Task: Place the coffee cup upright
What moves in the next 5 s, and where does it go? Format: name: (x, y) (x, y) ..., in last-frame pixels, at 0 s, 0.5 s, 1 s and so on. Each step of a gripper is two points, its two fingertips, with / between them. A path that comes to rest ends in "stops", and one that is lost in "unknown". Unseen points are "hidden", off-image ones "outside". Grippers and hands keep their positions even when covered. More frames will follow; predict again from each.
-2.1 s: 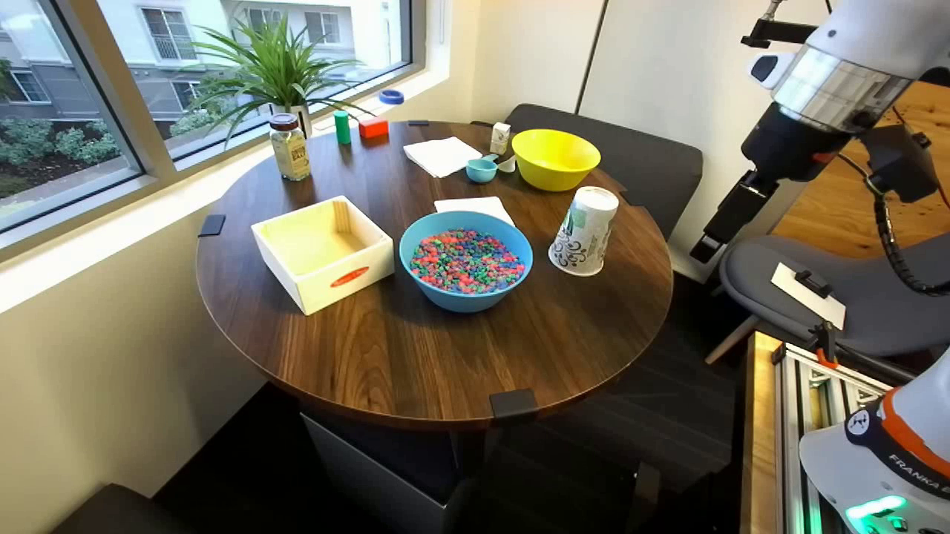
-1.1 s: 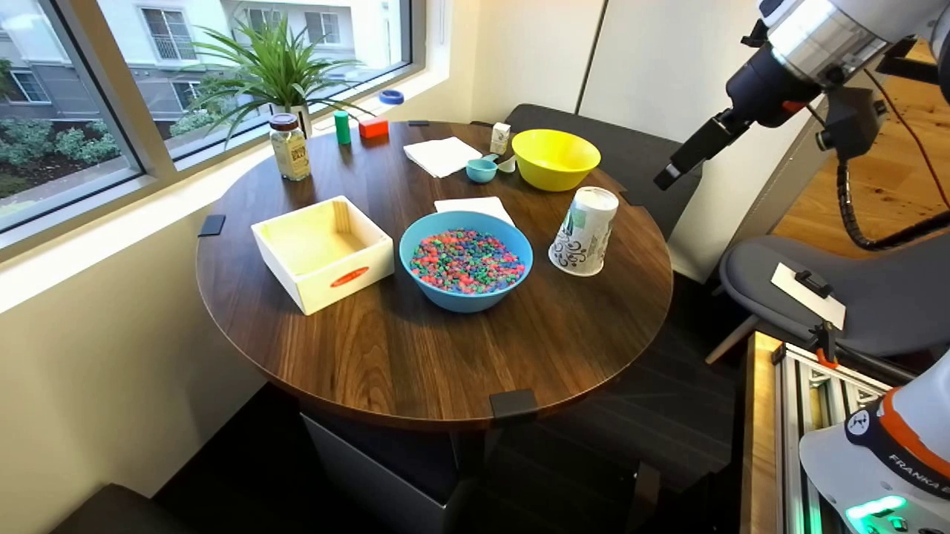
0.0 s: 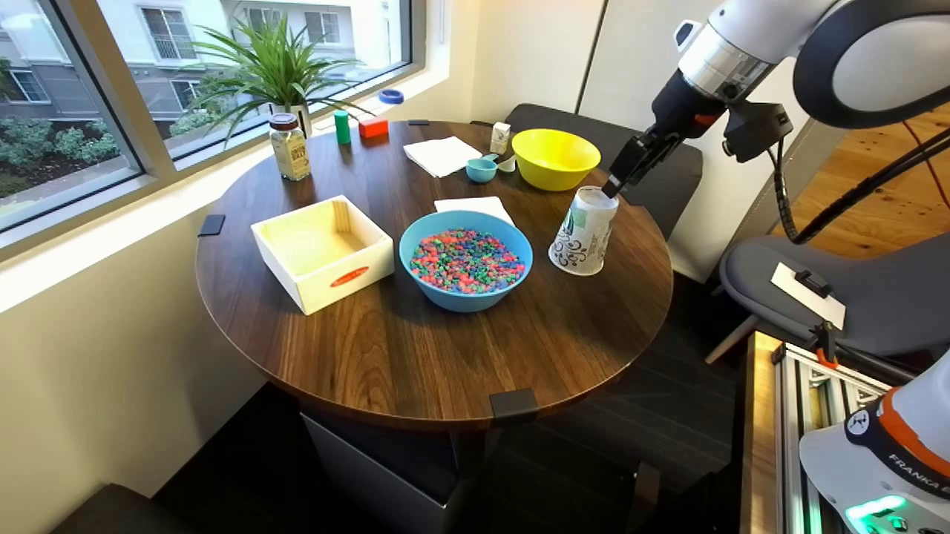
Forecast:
white patterned paper cup: (583, 231) (588, 229) (580, 222) (586, 206) (594, 188) (601, 177) (601, 192) (602, 205) stops
gripper: (629, 181)/(608, 194) (613, 186)/(602, 192) (606, 185)/(606, 185) (614, 156)/(613, 156) (622, 150)/(622, 151) (612, 138)/(612, 139) (611, 163)/(611, 164) (610, 168)/(608, 175) (616, 147)/(605, 188) (623, 137)/(605, 194) (616, 141)/(595, 195)

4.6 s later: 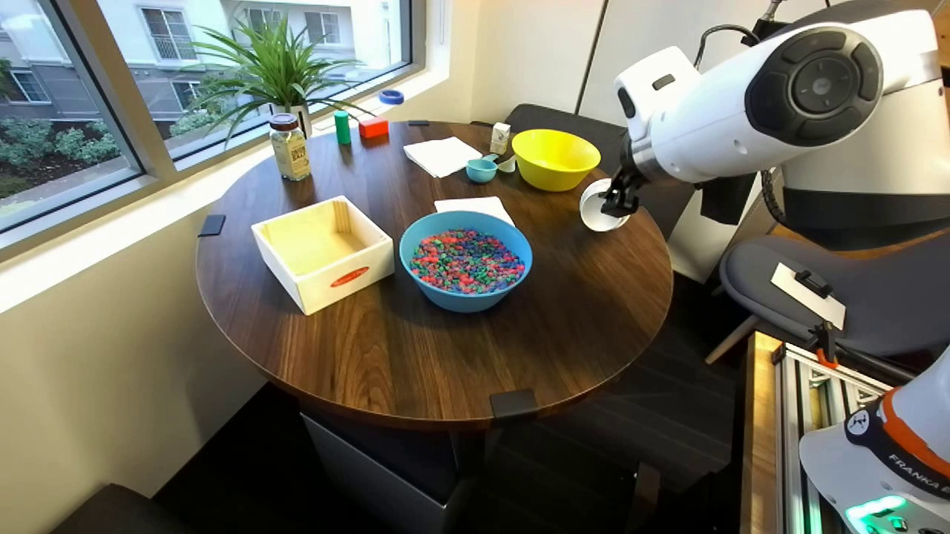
gripper: (623, 136)/(604, 193) (610, 148)/(589, 200) (597, 166)/(574, 212) (617, 160)/(591, 192) (662, 150)/(641, 168) (665, 143)/(648, 156) (659, 150)/(644, 157) (644, 168)/(632, 164) (631, 192)/(619, 185) (617, 197)/(607, 192) (605, 187)/(604, 186)

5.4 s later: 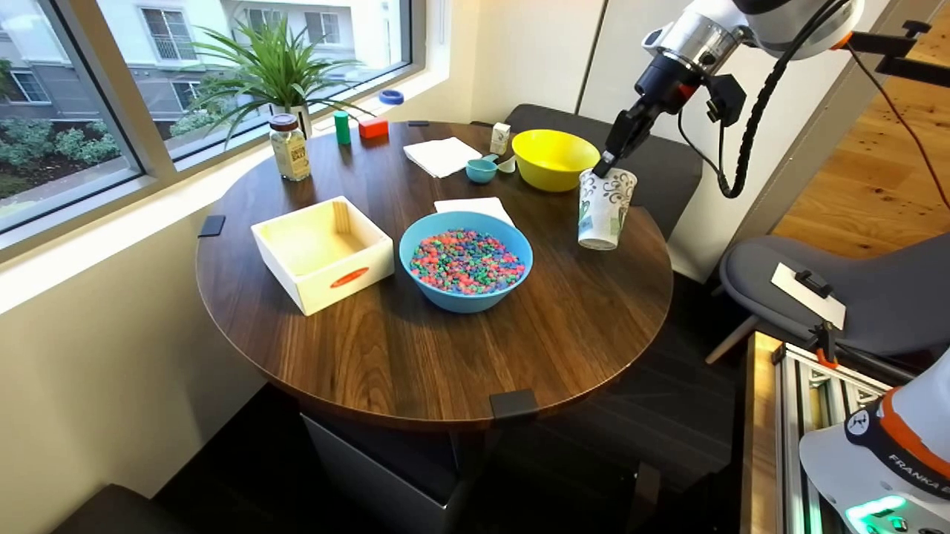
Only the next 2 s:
white patterned paper cup: (604, 208) (592, 199) (581, 191) (580, 200) (577, 200)
gripper: (599, 177)/(598, 177) (597, 174)/(596, 175) (571, 167)/(570, 168) (570, 173)/(567, 178) (588, 139)/(570, 160)

